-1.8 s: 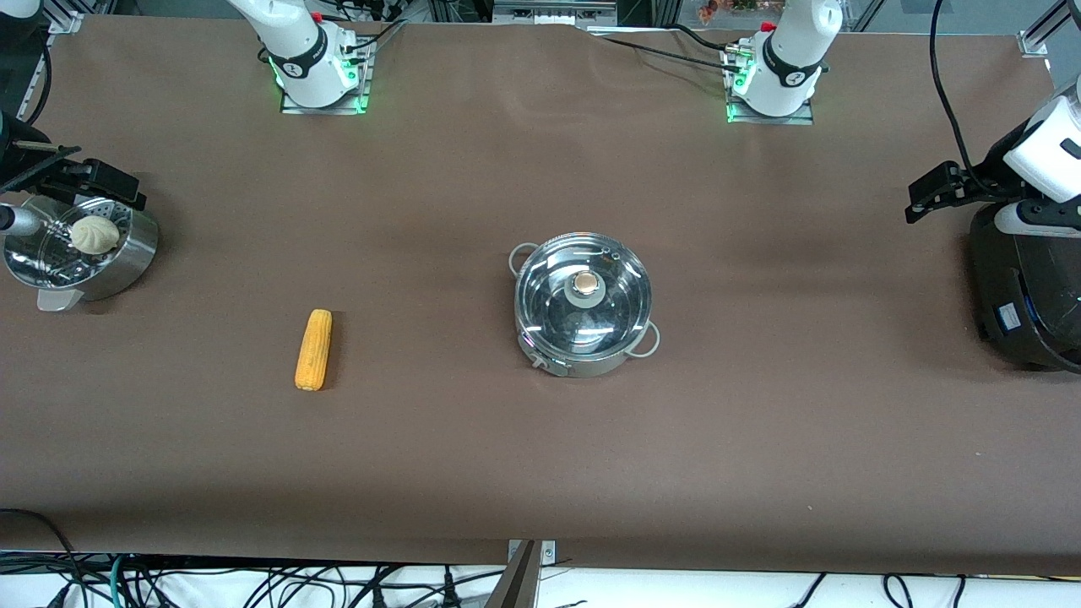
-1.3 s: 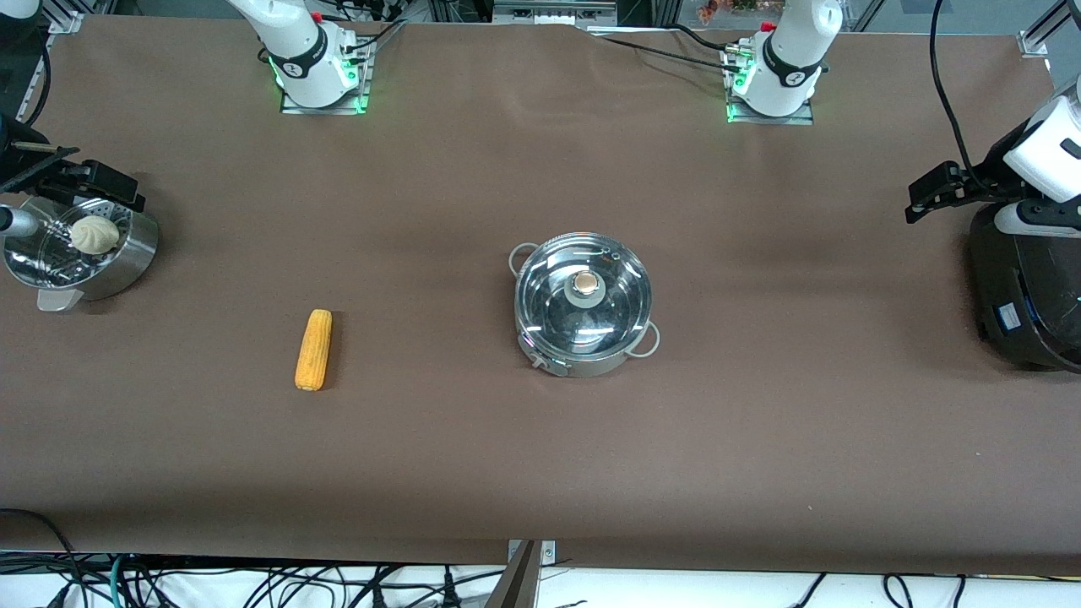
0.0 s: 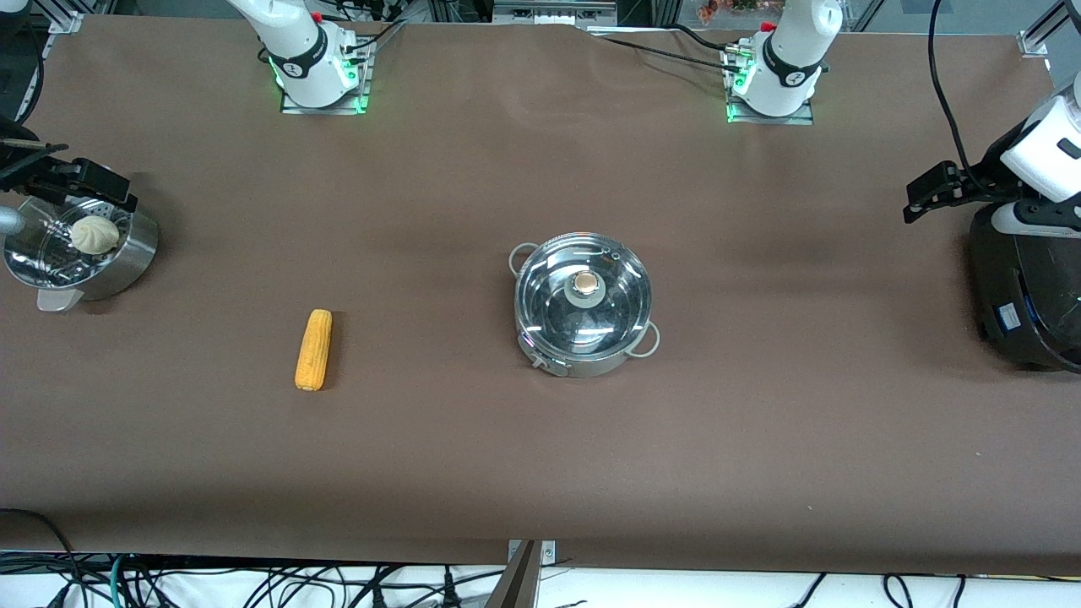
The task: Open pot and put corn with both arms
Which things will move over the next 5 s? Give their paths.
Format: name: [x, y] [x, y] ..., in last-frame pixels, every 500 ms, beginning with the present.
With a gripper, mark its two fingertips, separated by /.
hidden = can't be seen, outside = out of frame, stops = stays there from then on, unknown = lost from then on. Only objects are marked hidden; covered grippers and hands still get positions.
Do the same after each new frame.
glass pot lid with knob: [584, 296] [584, 296] [584, 296] [584, 296] [584, 296] [584, 296] [584, 296] [584, 296] [584, 296] [585, 295] [611, 292]
robot's left gripper: [906, 216]/[972, 222] [817, 205]/[883, 222] [722, 228]/[779, 251] [608, 265]/[663, 280] [582, 286]/[633, 297] [580, 291]/[630, 302] [572, 285]/[621, 297] [565, 281]/[613, 293] [569, 283]/[598, 291] [570, 283]/[596, 290] [590, 284]/[618, 290]
robot's right gripper: [65, 200]/[131, 206] [86, 222]/[148, 228] [146, 273]/[199, 277] [203, 319]/[254, 320] [252, 349]/[300, 351] [270, 360]/[314, 363] [284, 358]/[326, 361] [296, 354]/[338, 356] [295, 356]/[337, 356] [300, 358]/[332, 358] [307, 359]/[327, 359]

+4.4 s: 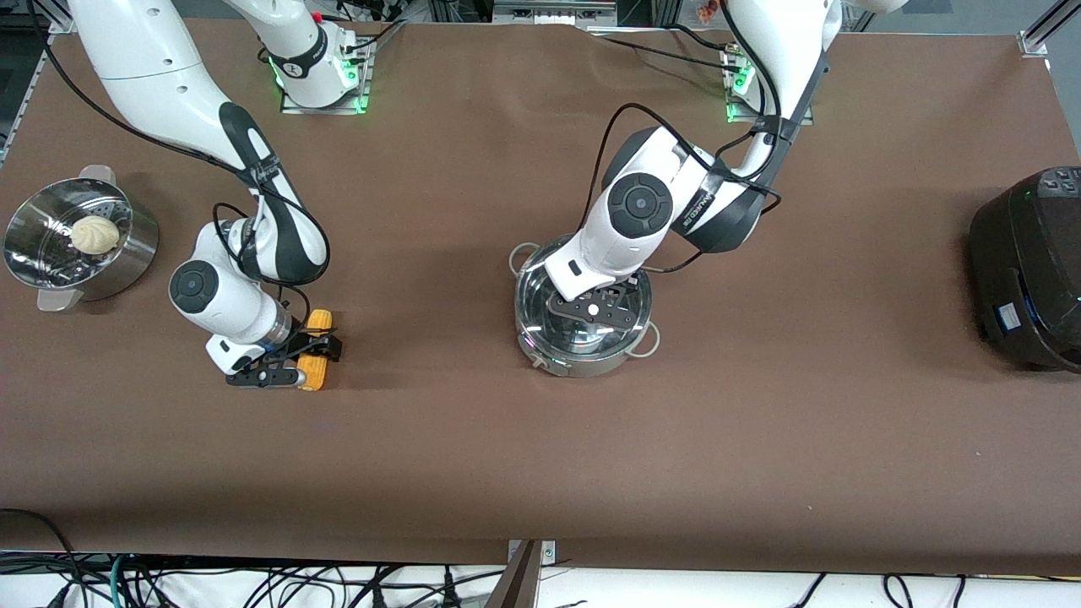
yellow corn cob: [314, 350] [315, 348] [302, 328] [336, 303] [432, 273] [519, 273] [560, 278] [585, 278] [587, 291] [585, 301] [583, 311]
glass pot lid with knob: [584, 296] [600, 293] [707, 285] [803, 293] [841, 333] [834, 353] [826, 355] stops
robot's left gripper: [570, 283]/[596, 290] [583, 283]/[610, 289] [701, 281]/[733, 282] [798, 283]/[831, 280] [837, 333]/[865, 336] [835, 350]/[860, 353] [821, 347]/[846, 351] [813, 347]/[859, 354] [822, 318]/[873, 325] [863, 261]/[928, 269] [910, 236]/[982, 239]
robot's right gripper: [297, 358]/[334, 358] [307, 359]/[327, 359] [299, 345]/[316, 345] [313, 316]/[331, 315] [434, 280]/[453, 280] [512, 280]/[530, 282] [545, 295]/[563, 297] [577, 290]/[595, 290] [575, 304]/[592, 304] [572, 311]/[593, 311] [566, 321]/[592, 321]

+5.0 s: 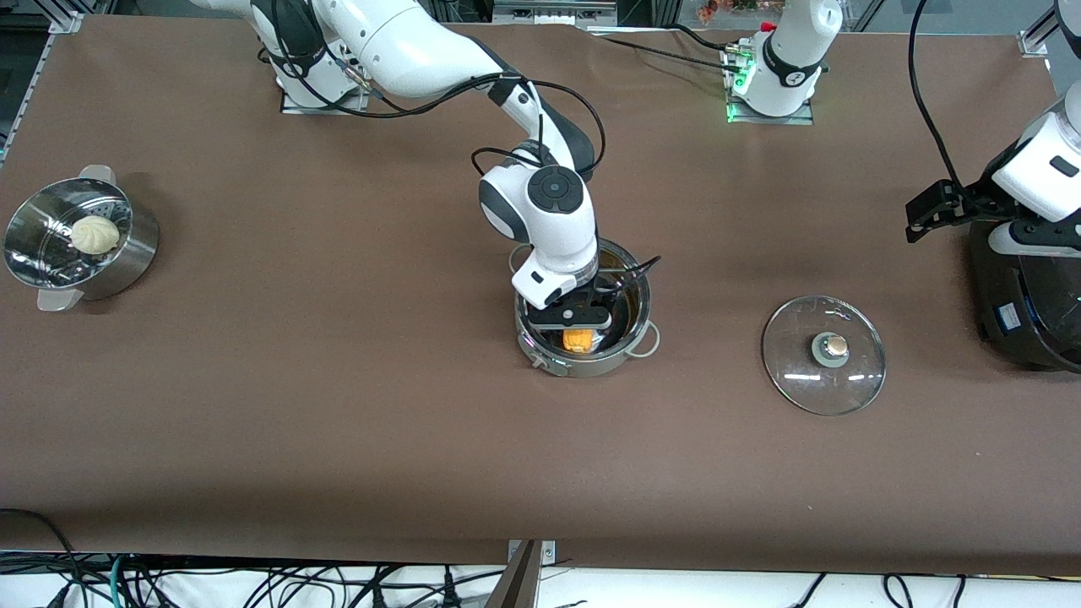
robot's left gripper: [910, 236]/[982, 239] [903, 233]/[968, 230] [890, 219]/[955, 218] stops
robot's right gripper: [566, 321]/[592, 321] [557, 319]/[605, 318] [524, 312]/[576, 313] [400, 320]/[459, 323] [264, 345]/[327, 349] [146, 344]/[208, 346] [93, 301]/[154, 306] [42, 271]/[113, 276] [65, 231]/[134, 234] [50, 213]/[119, 218] [53, 215]/[122, 219]

